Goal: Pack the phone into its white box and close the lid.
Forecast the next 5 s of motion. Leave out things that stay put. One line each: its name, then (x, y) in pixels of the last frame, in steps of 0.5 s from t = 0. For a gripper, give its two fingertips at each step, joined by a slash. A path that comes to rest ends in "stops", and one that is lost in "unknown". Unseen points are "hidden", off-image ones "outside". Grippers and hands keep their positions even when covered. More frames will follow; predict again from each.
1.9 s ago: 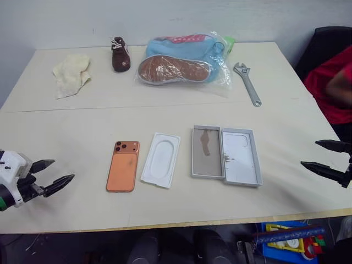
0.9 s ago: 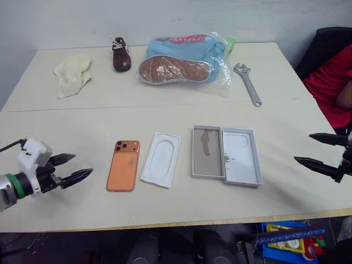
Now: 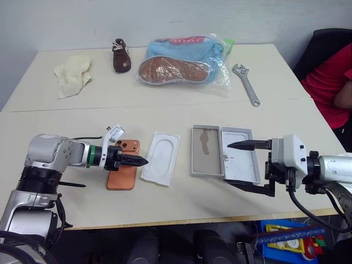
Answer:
white insert tray: (161, 159) (161, 159) (164, 157) (154, 147) (171, 146) (187, 148) (193, 152) (197, 153) (198, 154) (196, 154) (195, 154)
white box base with brown interior: (207, 151) (207, 151) (209, 151) (209, 151) (199, 152) (196, 154) (197, 156) stops
white box lid with phone picture: (240, 156) (240, 156) (241, 156) (241, 156) (245, 160) (244, 160) (246, 161) stops
left gripper: (144, 162)/(149, 162) (149, 166)/(153, 166) (149, 162)/(152, 161) (140, 156)/(142, 155) (157, 155)/(159, 154) (174, 156)/(176, 156) (181, 160)/(183, 160) (188, 157)/(193, 156) (191, 154)/(198, 152) (183, 156)/(189, 156) (169, 147)/(174, 166)
right gripper: (227, 146)/(223, 180) (226, 147)/(221, 180) (223, 151)/(218, 182) (206, 162)/(203, 184) (194, 177)/(194, 181) (193, 174)/(189, 187) (229, 159)/(222, 186) (237, 155)/(230, 185) (235, 155)/(227, 185) (227, 149)/(219, 179) (195, 146)/(193, 155)

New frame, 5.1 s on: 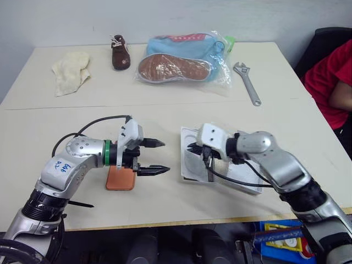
white insert tray: (195, 155) (198, 152) (200, 151) (198, 151) (200, 150) (202, 152) (208, 152) (215, 155) (207, 155) (196, 157) (196, 157)
white box base with brown interior: (198, 157) (201, 155) (203, 155) (201, 155) (203, 155) (203, 155) (208, 154) (215, 156) (207, 156) (196, 157) (196, 157)
left gripper: (166, 144)/(171, 168) (166, 147)/(171, 171) (172, 141)/(178, 163) (177, 147)/(178, 150) (176, 147)/(177, 150) (175, 150)/(177, 152) (175, 151)/(177, 153) (177, 151)/(178, 153) (178, 151)/(179, 153) (178, 152)/(179, 155) (128, 153)/(131, 161)
right gripper: (188, 146)/(187, 150) (200, 147)/(200, 150) (196, 137)/(196, 140) (192, 145)/(192, 147) (206, 146)/(206, 149) (206, 143)/(206, 146) (212, 161)/(212, 163) (208, 149)/(208, 151) (199, 153)/(199, 155) (188, 167)/(188, 169) (210, 153)/(210, 155)

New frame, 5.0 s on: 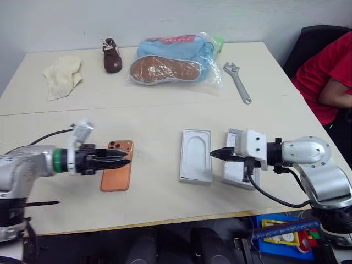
orange phone: (117, 166) (118, 166) (125, 164) (132, 165) (136, 166) (141, 168) (150, 166) (187, 158) (206, 155) stops
white insert tray: (196, 157) (197, 157) (201, 158) (204, 159) stops
white box base with brown interior: (196, 157) (197, 157) (201, 158) (204, 159) stops
white box lid with phone picture: (241, 158) (244, 160) (248, 161) stops
left gripper: (128, 153)/(131, 161) (90, 174)/(93, 174) (111, 168)/(116, 167) (130, 166)/(137, 164) (141, 168)/(147, 167) (147, 172)/(151, 171) (157, 171)/(159, 170) (193, 165)/(196, 164) (211, 161)/(214, 160) (213, 160)/(223, 158) (203, 164)/(211, 166)
right gripper: (210, 153)/(210, 155) (177, 161)/(177, 162) (152, 169)/(152, 171) (149, 167)/(150, 169) (151, 164)/(151, 167) (168, 156)/(168, 162) (197, 147)/(196, 161) (227, 148)/(219, 171) (240, 148)/(227, 175) (241, 150)/(227, 176) (243, 152)/(229, 178)

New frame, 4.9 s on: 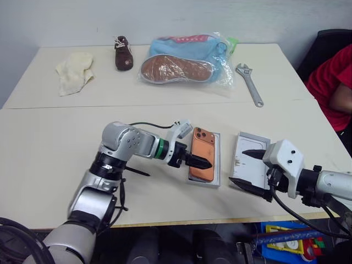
white box lid with phone picture: (250, 163) (249, 162) (248, 162) (246, 161) (246, 161) (240, 156) (211, 139) (188, 142) (177, 150) (181, 153) (200, 157)
left gripper: (205, 166)/(212, 166) (195, 157)/(207, 169) (173, 144)/(174, 171) (169, 134)/(169, 163) (171, 136)/(171, 164) (172, 137)/(171, 164) (169, 137)/(170, 164) (159, 143)/(160, 158) (151, 150)/(152, 152) (173, 146)/(174, 148) (196, 142)/(197, 144)
right gripper: (241, 152)/(228, 178) (249, 153)/(233, 175) (239, 155)/(219, 165) (233, 153)/(218, 161) (234, 155)/(222, 159) (229, 159)/(225, 160) (207, 144)/(203, 143) (185, 142)/(181, 141) (174, 144)/(171, 142) (188, 153)/(185, 151) (220, 169)/(214, 177)

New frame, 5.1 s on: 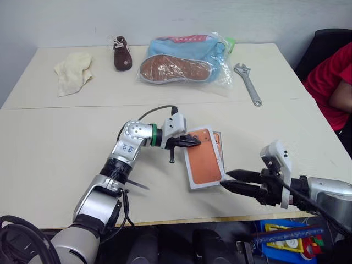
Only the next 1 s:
white box lid with phone picture: (204, 157) (206, 158) (215, 153)
left gripper: (200, 141)/(201, 144) (171, 158)/(171, 160) (199, 141)/(200, 143)
right gripper: (226, 173)/(219, 183) (215, 193)/(215, 195) (212, 184)/(212, 186)

